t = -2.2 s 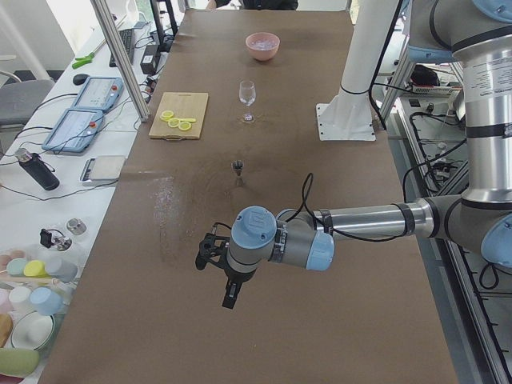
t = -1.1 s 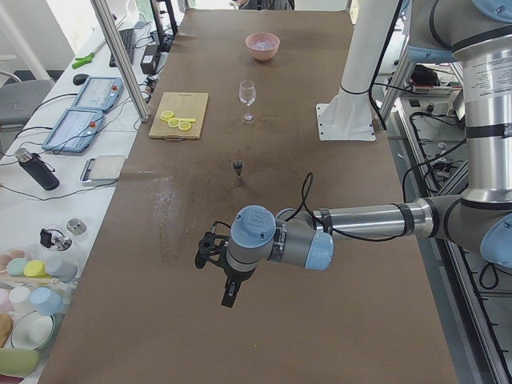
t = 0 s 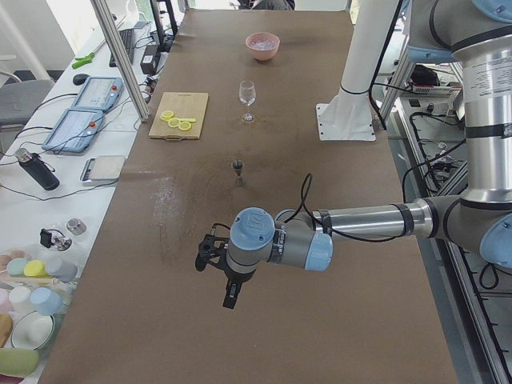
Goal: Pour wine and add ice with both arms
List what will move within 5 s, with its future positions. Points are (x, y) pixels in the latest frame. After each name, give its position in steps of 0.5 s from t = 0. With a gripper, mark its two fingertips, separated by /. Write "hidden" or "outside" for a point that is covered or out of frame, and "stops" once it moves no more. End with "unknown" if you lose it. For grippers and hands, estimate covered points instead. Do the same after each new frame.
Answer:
robot's left gripper: (229, 300)/(238, 270) (225, 298)/(234, 268) (203, 283)/(216, 255) (188, 268)/(206, 242) (189, 254)/(205, 228) (185, 222)/(202, 198) (187, 179)/(202, 157) (211, 151)/(222, 132) (227, 154)/(235, 135) (240, 162)/(247, 144) (245, 168)/(250, 152)

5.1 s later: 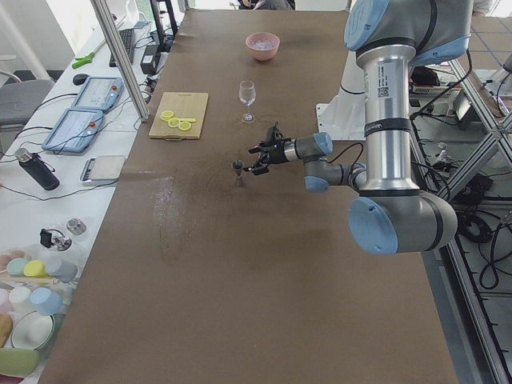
robot's left gripper: (244, 169)/(249, 152) (240, 170)/(244, 155) (239, 173)/(244, 157) (238, 174)/(243, 159) (236, 176)/(241, 161) (232, 177)/(237, 161) (231, 181)/(236, 166) (231, 184)/(235, 168) (230, 180)/(232, 172) (230, 178)/(231, 174) (231, 174)/(232, 170)

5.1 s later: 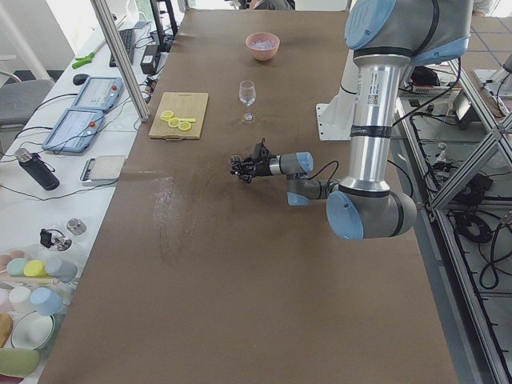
steel jigger: (238, 168) (242, 150) (247, 132) (251, 114) (251, 109) (251, 105) (250, 101) (249, 98) (248, 97) (248, 95) (248, 91)
robot's left gripper: (231, 172)/(232, 168) (232, 153)/(234, 150) (237, 129)/(239, 127) (245, 114)/(248, 112) (246, 109)/(249, 108) (241, 108)/(245, 107) (245, 104)/(249, 103) (245, 101)/(249, 100) stops

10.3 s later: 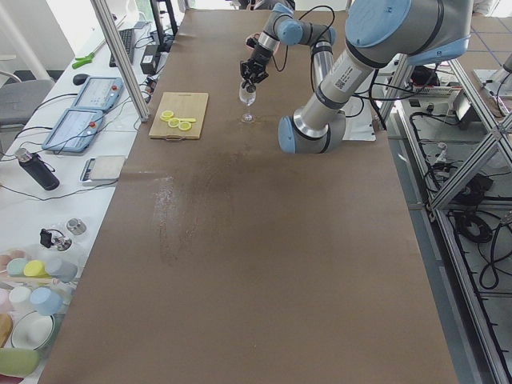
steel jigger: (248, 82) (246, 80) (244, 78) (242, 76) (236, 94) (230, 113) (225, 132) (220, 150) (215, 161) (217, 167) (219, 171)
robot's left gripper: (243, 89)/(246, 91) (243, 88)/(247, 89) (243, 82)/(247, 84) (237, 82)/(240, 84) (228, 95)/(232, 96) (225, 118)/(229, 117) (223, 136)/(227, 134) (214, 153)/(218, 150) (206, 165)/(210, 162) (213, 169)/(216, 166) (214, 175)/(216, 171)

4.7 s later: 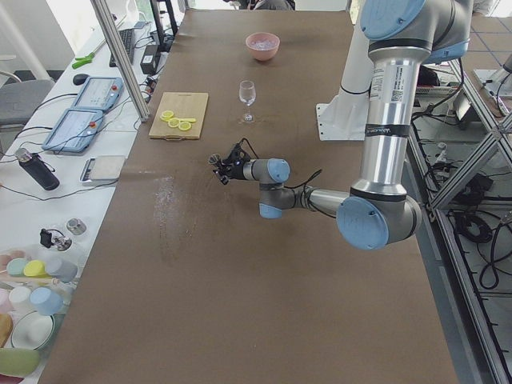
steel jigger: (218, 168) (220, 172) (221, 176) stops
robot's left gripper: (214, 171)/(216, 167) (215, 177)/(217, 173) (217, 182)/(220, 178) (217, 183)/(220, 176) (217, 186)/(224, 172) (217, 186)/(227, 170) (220, 189)/(231, 173) (230, 195)/(242, 178) (239, 196)/(251, 180) (223, 207)/(236, 189) (195, 214)/(211, 198)

